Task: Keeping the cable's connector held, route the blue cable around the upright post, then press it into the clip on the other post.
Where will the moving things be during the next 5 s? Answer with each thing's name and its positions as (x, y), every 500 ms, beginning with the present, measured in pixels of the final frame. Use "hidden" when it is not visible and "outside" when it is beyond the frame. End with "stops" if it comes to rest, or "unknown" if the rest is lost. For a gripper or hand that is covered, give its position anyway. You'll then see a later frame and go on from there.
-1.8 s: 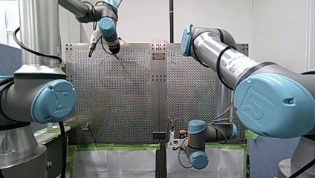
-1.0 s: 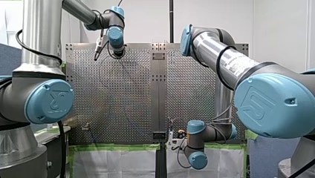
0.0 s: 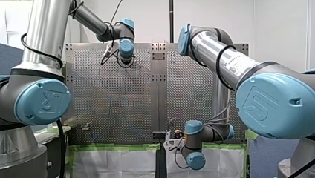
thin blue cable: (122, 106) (122, 106) (122, 107) (122, 108) (121, 109) (121, 110) (121, 111) stops
robot's left gripper: (129, 60) (130, 62) (126, 68) (127, 66) (126, 71) (124, 76) (122, 77) (121, 82) (120, 83) (120, 84) (119, 92)

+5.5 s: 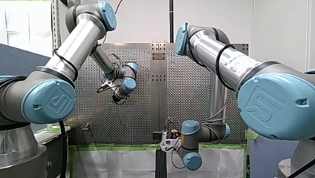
robot's left gripper: (117, 98) (116, 105) (118, 112) (121, 114) (123, 119) (127, 121) (128, 125) (132, 134) (137, 132) (142, 133) (140, 132)
robot's right gripper: (175, 135) (175, 135) (176, 135) (176, 135) (176, 135) (176, 135) (177, 135) (177, 135) (181, 133) stops

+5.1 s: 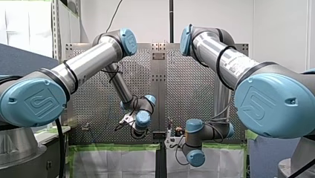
robot's left gripper: (140, 133) (142, 139) (146, 142) (150, 144) (151, 141) (152, 140) (153, 140) (153, 140) (155, 138) stops
robot's right gripper: (180, 133) (177, 130) (179, 132) (179, 134) (182, 136) (182, 138) (182, 139) (182, 139) (183, 139) (180, 138) (180, 138)

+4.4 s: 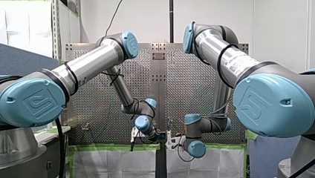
thin blue cable: (125, 119) (125, 119) (125, 119) (125, 119) (126, 119) (127, 119) (128, 119) (130, 119) (132, 119) (134, 119) (136, 119)
robot's left gripper: (156, 138) (157, 138) (156, 138) (157, 138) (158, 138) (157, 137) (155, 134) (157, 134) (158, 131) (162, 128) (164, 127)
robot's right gripper: (180, 138) (180, 138) (180, 138) (182, 139) (185, 140) (187, 139) (190, 139) (194, 136) (195, 133) (197, 132) (199, 132)

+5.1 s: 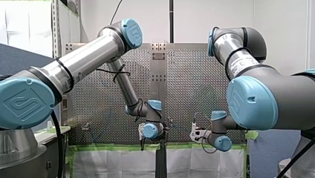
robot's right gripper: (199, 132) (200, 131) (201, 129) (201, 128) (201, 127) (201, 126) (201, 126) (202, 127) stops

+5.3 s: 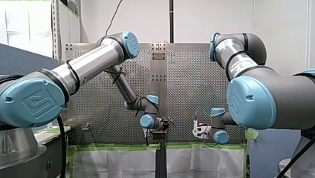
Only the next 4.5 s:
robot's left gripper: (168, 125) (166, 122) (165, 121) (161, 123) (158, 122) (160, 125) (167, 123) (167, 126) (171, 115) (171, 118)

